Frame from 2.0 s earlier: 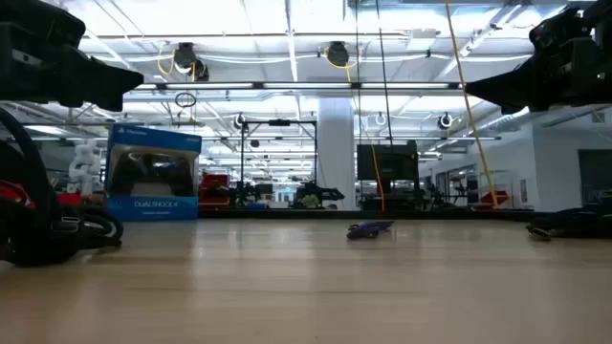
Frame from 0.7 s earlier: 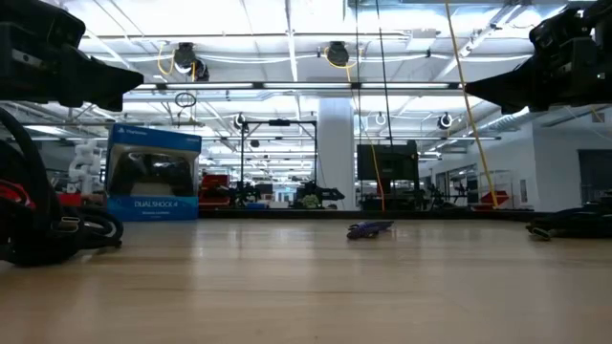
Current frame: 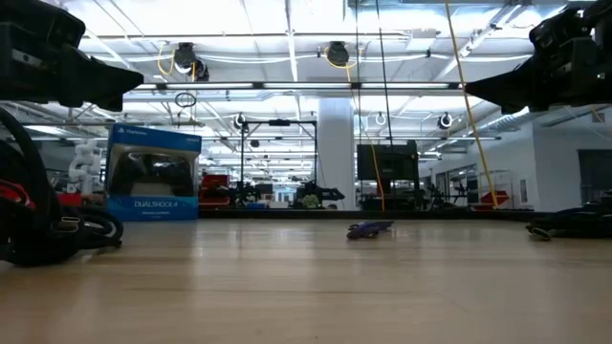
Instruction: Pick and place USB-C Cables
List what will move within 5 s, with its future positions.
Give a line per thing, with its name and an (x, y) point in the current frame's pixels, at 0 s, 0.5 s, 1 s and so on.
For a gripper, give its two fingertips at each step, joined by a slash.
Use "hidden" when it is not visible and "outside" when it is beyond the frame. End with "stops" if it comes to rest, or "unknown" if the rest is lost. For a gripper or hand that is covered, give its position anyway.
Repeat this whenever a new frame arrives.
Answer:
robot's left gripper: (141, 80)/(139, 79) (141, 80)/(139, 79) (141, 80)/(139, 79) (146, 45)/(146, 45) outside outside outside outside (155, 4)/(155, 4) (157, 6)/(157, 5) (160, 7)/(159, 7)
robot's right gripper: (468, 92)/(468, 92) (468, 92)/(468, 92) (468, 92)/(468, 92) (468, 92)/(468, 92) (468, 92)/(468, 92) (468, 92)/(468, 92) (468, 92)/(468, 92) (468, 92)/(468, 92) (468, 89)/(468, 89) (472, 17)/(472, 17) outside

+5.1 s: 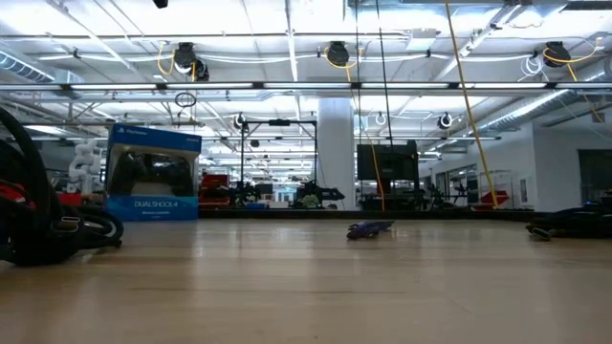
black coiled cable bundle: (46, 210) (46, 210) (46, 210) (46, 210) (46, 210) (46, 210) (46, 213) (43, 218) (37, 221) (60, 201) (189, 92)
robot's left gripper: (160, 7)/(159, 7) (161, 7)/(160, 6) outside (100, 43)/(67, 27) (83, 70)/outside (38, 130)/outside outside outside outside outside (188, 43)/(182, 40)
robot's right gripper: outside (493, 6)/(493, 6) (488, 53)/(488, 53) (475, 61)/(475, 61) (486, 66)/(486, 66) (494, 58)/(494, 58) (489, 51)/(489, 51) (502, 44)/(502, 44) (496, 33)/(496, 33) stops

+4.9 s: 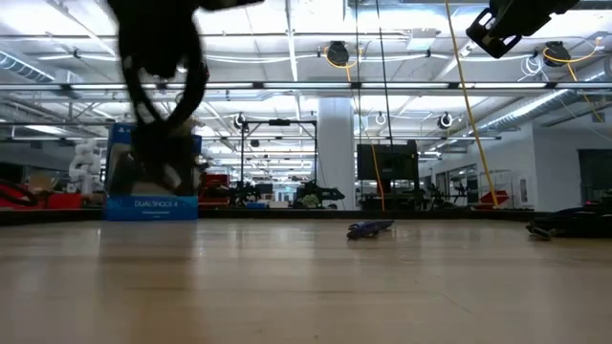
black coiled cable bundle: (163, 110) (268, 40) (325, 13) (370, 16) (407, 46) (398, 57) (393, 61) (390, 59) (462, 54) (593, 36) hidden
robot's left gripper: (154, 78)/(148, 77) outside outside outside outside (399, 9)/(399, 8) (401, 7)/(401, 5) outside (342, 9)/outside (324, 26)/(327, 16) (310, 53)/(316, 43)
robot's right gripper: (496, 32)/(496, 32) (496, 32)/(496, 32) (464, 23)/(464, 23) (446, 0)/(443, 3) outside/(437, 9) (416, 10)/(398, 30) (406, 22)/(403, 25) (410, 17)/(410, 18) (464, 10)/(463, 12) outside outside

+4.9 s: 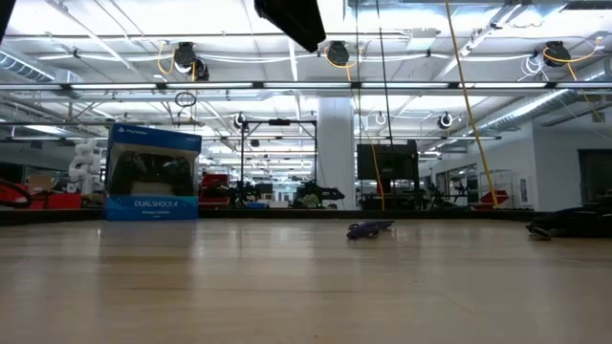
robot's left gripper: (314, 49)/(319, 40) (328, 27)/(339, 7) outside outside outside outside outside outside outside stops
robot's right gripper: outside outside outside outside outside outside outside outside outside outside (575, 119)/(553, 124)

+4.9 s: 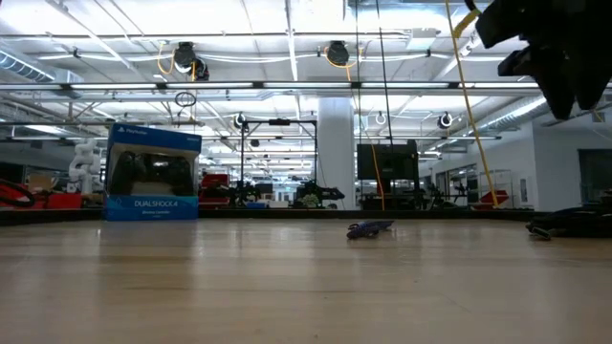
black bundled USB cable: (576, 224) (576, 224) (576, 224) (578, 224) (581, 225) (581, 226) (581, 226) (581, 221) (579, 200) (574, 111) (575, 33)
robot's right gripper: (579, 110)/(558, 116) (572, 163)/(545, 163) (584, 208)/(557, 203) (589, 208)/(565, 206) (609, 206)/(579, 204) outside/(586, 193) outside/(592, 217) outside/(610, 231) outside outside outside

